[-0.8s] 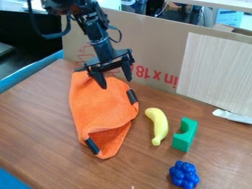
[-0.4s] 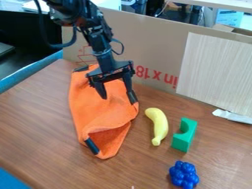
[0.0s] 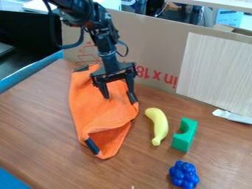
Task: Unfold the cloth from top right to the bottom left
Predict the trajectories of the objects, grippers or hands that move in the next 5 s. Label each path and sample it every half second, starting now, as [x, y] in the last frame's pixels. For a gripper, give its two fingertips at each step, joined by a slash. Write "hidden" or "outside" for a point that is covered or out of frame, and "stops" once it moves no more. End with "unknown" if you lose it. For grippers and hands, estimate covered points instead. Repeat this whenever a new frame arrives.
orange cloth: [102, 111] [102, 111] [102, 111] [102, 111] [103, 111] [101, 113] [96, 116] [90, 116] [81, 116] [73, 120] [67, 120]
black robot gripper: [108, 99]/[132, 92] [115, 98]/[139, 93] [119, 97]/[142, 92] [123, 99]/[142, 95] [130, 102]/[138, 100] [125, 98]/[129, 97] [103, 89]/[107, 87] [71, 89]/[75, 88] [41, 101]/[44, 99] [22, 117]/[26, 115] [9, 126]/[12, 123]

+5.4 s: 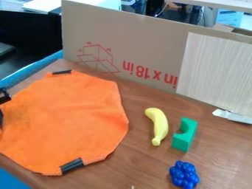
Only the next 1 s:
orange cloth: [61, 121] [56, 122] [54, 122]
black robot gripper: [0, 131]/[1, 129] outside [0, 124]/[1, 112]

